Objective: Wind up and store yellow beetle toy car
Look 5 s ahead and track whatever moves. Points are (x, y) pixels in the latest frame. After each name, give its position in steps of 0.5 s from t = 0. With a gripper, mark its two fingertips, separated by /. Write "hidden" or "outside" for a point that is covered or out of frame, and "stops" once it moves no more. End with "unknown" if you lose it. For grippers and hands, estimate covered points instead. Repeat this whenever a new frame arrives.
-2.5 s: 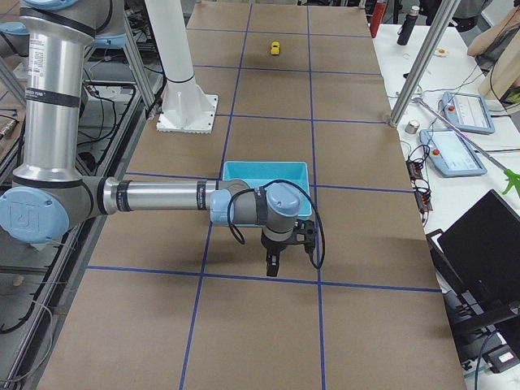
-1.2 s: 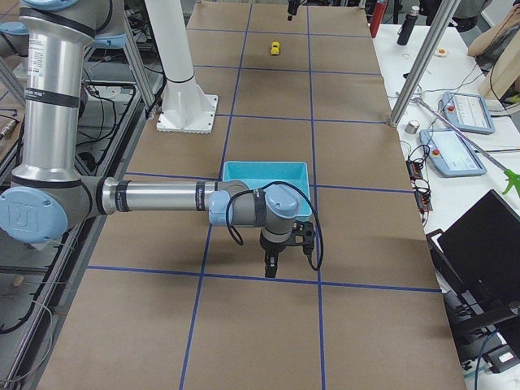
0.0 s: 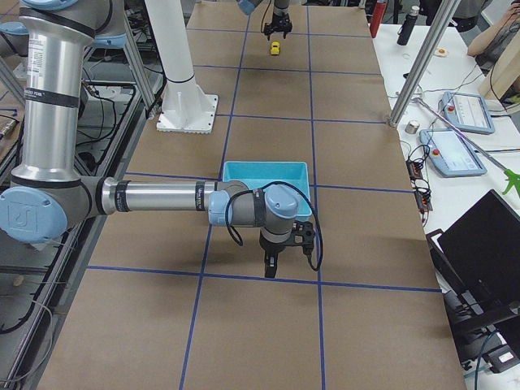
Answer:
robot's left gripper: (284, 38)/(269, 40) (281, 42)/(266, 42) (280, 44)/(265, 44) (278, 45)/(264, 44) (278, 47)/(264, 46) (280, 47)/(266, 46) (280, 49)/(266, 48) (280, 50)/(267, 49) (278, 50)/(270, 50) (281, 54)/(273, 54) (282, 63)/(273, 64)

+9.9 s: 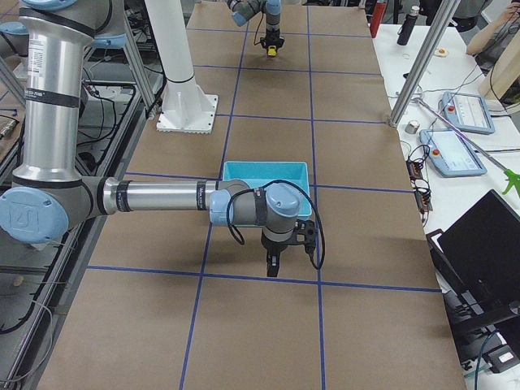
yellow beetle toy car: (272, 50) (271, 49) (270, 48) (269, 47) (268, 46) (268, 46) (266, 67) (260, 113) (256, 150) (255, 157) (254, 163)
robot's left gripper: (275, 53)/(268, 53) (274, 52)/(267, 52) (273, 51)/(266, 51) (273, 50)/(265, 50) (272, 49)/(264, 49) (272, 49)/(264, 49) (275, 48)/(261, 48) (276, 47)/(262, 47) (279, 43)/(265, 44) (283, 38)/(269, 40) (292, 28)/(280, 33)
robot's right gripper: (271, 246)/(270, 273) (271, 246)/(270, 273) (271, 246)/(270, 273) (271, 246)/(270, 273) (271, 246)/(270, 273) (271, 246)/(270, 273) (271, 246)/(270, 273) (271, 246)/(270, 273) (271, 246)/(270, 273) (272, 249)/(271, 276) (285, 232)/(290, 258)

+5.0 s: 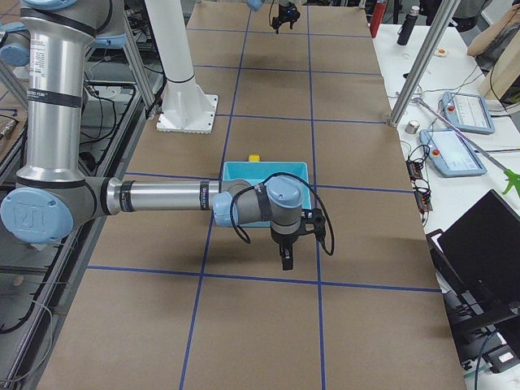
robot's left gripper: (292, 28)/(279, 33) (295, 19)/(289, 27) (296, 8)/(295, 14) outside/(297, 4) outside/(296, 2) outside/(297, 3) outside/(296, 3) outside/(296, 3) outside/(295, 3) outside/(291, 4) outside/(290, 4)
robot's right gripper: (285, 235)/(289, 261) (296, 192)/(306, 214) (298, 159)/(314, 175) (260, 138)/(278, 147) (242, 146)/(262, 149) (250, 159)/(270, 158) (253, 163)/(273, 162) (250, 163)/(270, 163) (250, 163)/(270, 164) (249, 164)/(269, 166) (251, 166)/(265, 167)

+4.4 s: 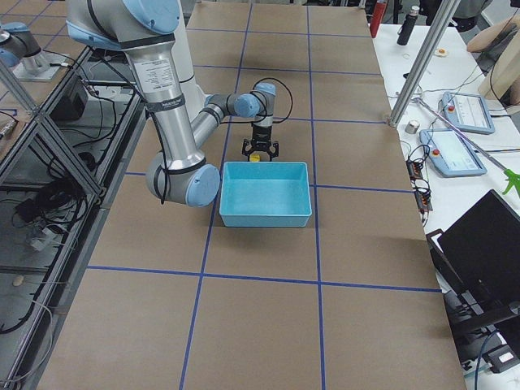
yellow beetle toy car: (254, 163) (255, 162) (256, 161) (256, 161) (255, 161) (261, 155) (266, 152) (268, 168) (264, 182) (246, 190) (233, 195)
robot's right gripper: (249, 164)/(269, 165) (250, 166)/(266, 167) (251, 166)/(263, 166) (250, 165)/(261, 166) (249, 166)/(259, 167) (251, 162)/(261, 162) (263, 151)/(274, 152) (268, 166)/(279, 167) (262, 181)/(280, 181) (285, 187)/(311, 193) (304, 229)/(329, 249)

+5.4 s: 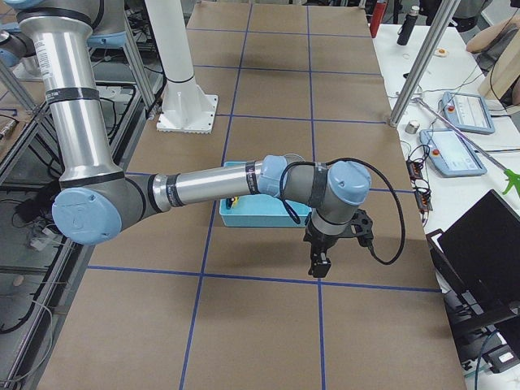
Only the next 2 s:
robot's right gripper: (306, 242)/(314, 272) (304, 257)/(299, 287) (296, 262)/(291, 293) (291, 265)/(285, 296) (291, 265)/(284, 297)

